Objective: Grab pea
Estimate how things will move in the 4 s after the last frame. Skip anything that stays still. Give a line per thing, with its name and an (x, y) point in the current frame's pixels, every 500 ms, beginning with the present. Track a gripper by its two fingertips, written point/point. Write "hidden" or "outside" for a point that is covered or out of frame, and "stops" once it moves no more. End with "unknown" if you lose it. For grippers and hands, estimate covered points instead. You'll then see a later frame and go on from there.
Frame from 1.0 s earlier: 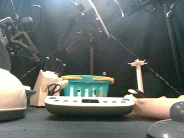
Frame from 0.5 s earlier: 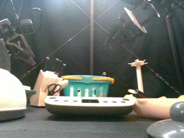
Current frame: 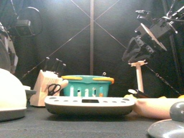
white pot with gray handle: (18, 97) (19, 97) (21, 98) (21, 98) (21, 98) (22, 97) (18, 98) (16, 98) (18, 98)
robot's left gripper: (7, 74)/outside (8, 86)/outside (7, 89)/outside (22, 78)/(23, 63) (15, 79)/(31, 67) (13, 85)/(32, 78) outside/(14, 77) outside/(17, 89) (4, 101)/(21, 97)
robot's right gripper: (124, 58)/(133, 62) (120, 68)/(130, 71) (120, 69)/(129, 71) (119, 69)/(129, 72) (119, 75)/(129, 76) (118, 78)/(128, 79) (116, 78)/(126, 79) (114, 80)/(124, 81) (114, 81)/(124, 81)

